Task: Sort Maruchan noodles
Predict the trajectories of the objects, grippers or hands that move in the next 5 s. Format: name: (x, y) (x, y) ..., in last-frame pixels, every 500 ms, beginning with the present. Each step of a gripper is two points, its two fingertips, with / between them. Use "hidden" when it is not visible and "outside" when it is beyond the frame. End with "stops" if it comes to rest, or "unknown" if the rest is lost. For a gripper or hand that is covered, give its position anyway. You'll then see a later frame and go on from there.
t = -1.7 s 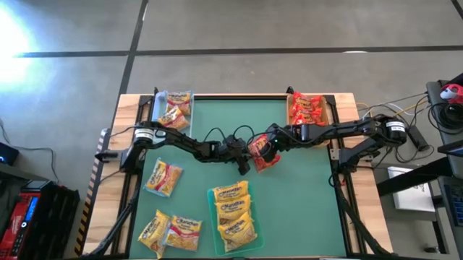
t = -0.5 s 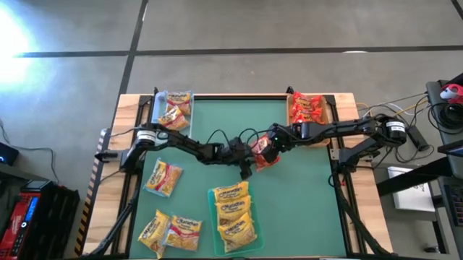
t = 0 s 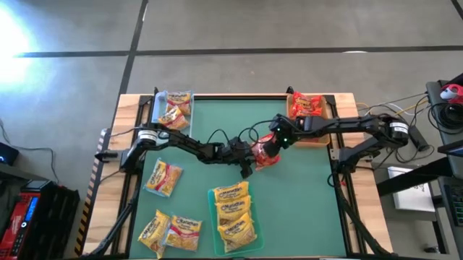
red noodle packet: (265, 152) (265, 151) (265, 151) (264, 151) (263, 149) (264, 147) (265, 147) (267, 144) (269, 142) (273, 132) (294, 127)
robot's right gripper: (267, 151)/(272, 146) (276, 156)/(282, 152) (273, 155)/(279, 152) (268, 156)/(274, 153) (267, 153)/(273, 151) (268, 153)/(274, 150) (270, 152)/(272, 151) (271, 148)/(271, 148) (273, 143)/(273, 143) (278, 135)/(278, 135) (306, 128)/(306, 128)

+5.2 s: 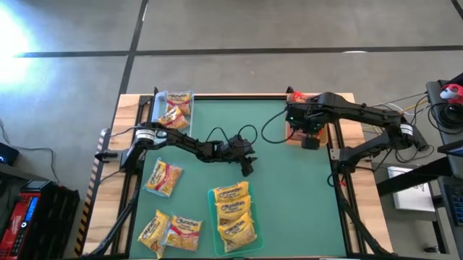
robot's left gripper: (255, 153)/(257, 157) (255, 153)/(257, 157) (255, 153)/(257, 157) (255, 153)/(257, 157) (255, 153)/(257, 157) (258, 151)/(260, 156) (255, 147)/(257, 152) (209, 147)/(212, 151) (170, 166)/(174, 169) (157, 176)/(161, 179) (162, 178)/(166, 181)
robot's right gripper: (308, 129)/(308, 129) (313, 131)/(313, 131) (308, 131)/(308, 131) (307, 134)/(307, 134) (309, 131)/(309, 127) (301, 126)/(304, 121) (280, 131)/(282, 128) (264, 142)/(265, 138) stops

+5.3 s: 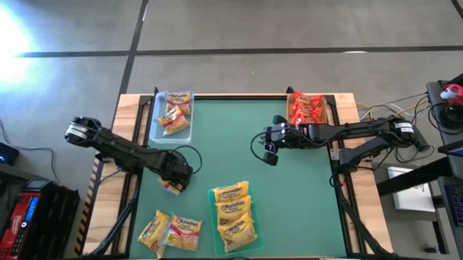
yellow noodle packet with red stripe: (175, 176) (198, 163) (205, 158) (210, 155) (210, 155) (209, 155) (216, 154) (227, 145) (233, 141) stops
robot's left gripper: (171, 176)/(175, 179) (193, 163)/(197, 166) (210, 141)/(213, 145) (188, 158)/(192, 162) (196, 162)/(200, 165) (188, 160)/(192, 163) (199, 161)/(203, 165) (216, 151)/(220, 154) (223, 143)/(227, 147) (223, 134)/(226, 137) (224, 132)/(227, 135)
robot's right gripper: (259, 142)/(260, 138) (259, 142)/(260, 138) (259, 141)/(260, 139) (261, 143)/(262, 140) (262, 144)/(263, 142) (262, 144)/(263, 142) (262, 144)/(263, 142) (258, 145)/(259, 142) (245, 149)/(246, 147) (243, 147)/(244, 145) (243, 145)/(244, 143)

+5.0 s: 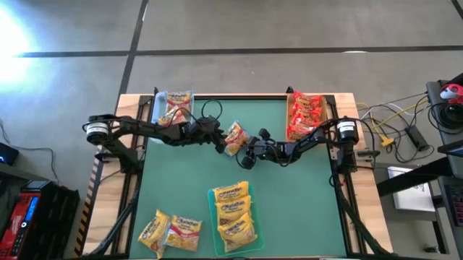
yellow noodle packet with red stripe: (234, 139) (234, 139) (235, 139) (236, 140) (237, 141) (237, 141) (236, 138) (233, 130) (219, 121) (185, 118) (176, 121)
robot's left gripper: (224, 132)/(227, 135) (223, 130)/(227, 135) (223, 129)/(229, 134) (229, 135)/(234, 140) (231, 138)/(234, 141) (232, 137)/(233, 138) (233, 133)/(233, 133) (232, 126)/(232, 126) (218, 116)/(218, 116) (178, 113)/(178, 113) (168, 112)/(168, 112)

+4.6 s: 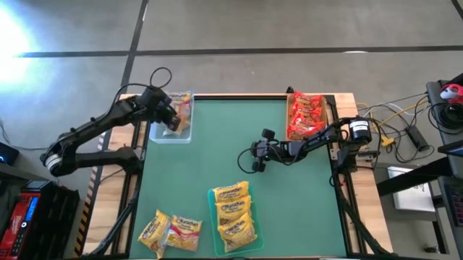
yellow noodle packet with red stripe: (178, 118) (175, 122) (174, 126) stops
yellow noodle packet with red stripe: (183, 233) (183, 233) (183, 233) (183, 233) (183, 233) (183, 233) (183, 233) (187, 231) (194, 221) (197, 216) (198, 210)
robot's left gripper: (174, 115)/(174, 115) (168, 112)/(169, 112) (168, 109)/(171, 112) (194, 136)/(196, 139) (177, 197)/(180, 200) (162, 234)/(166, 236) (170, 249)/(172, 251) (176, 236)/(176, 236) (183, 214)/(183, 214) (193, 236)/(193, 236) (193, 227)/(193, 227)

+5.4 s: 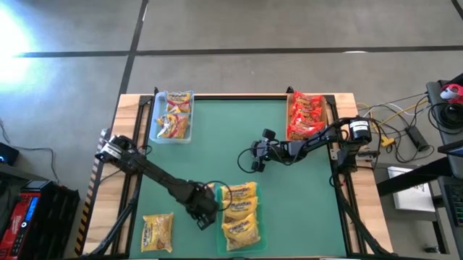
yellow noodle packet with red stripe: (202, 197) (211, 171) (221, 152) (228, 140) (230, 140) (230, 140) (232, 140) (234, 140) stops
robot's left gripper: (198, 212)/(198, 212) (206, 182)/(206, 182) (224, 153)/(224, 153) (221, 138)/(221, 138) (215, 123)/(215, 123) (218, 125)/(218, 125) (219, 126)/(219, 126) (223, 142)/(223, 142) (226, 143)/(226, 143) (228, 135)/(229, 139) (227, 127)/(230, 133)
robot's right gripper: (252, 148)/(252, 147) (252, 148)/(252, 147) (252, 148)/(252, 147) (249, 144)/(250, 143) (237, 152)/(238, 150) (238, 154)/(239, 152) (239, 150)/(239, 149) (246, 138)/(247, 137) (251, 138)/(252, 137) (246, 153)/(246, 151) (246, 151)/(247, 150)

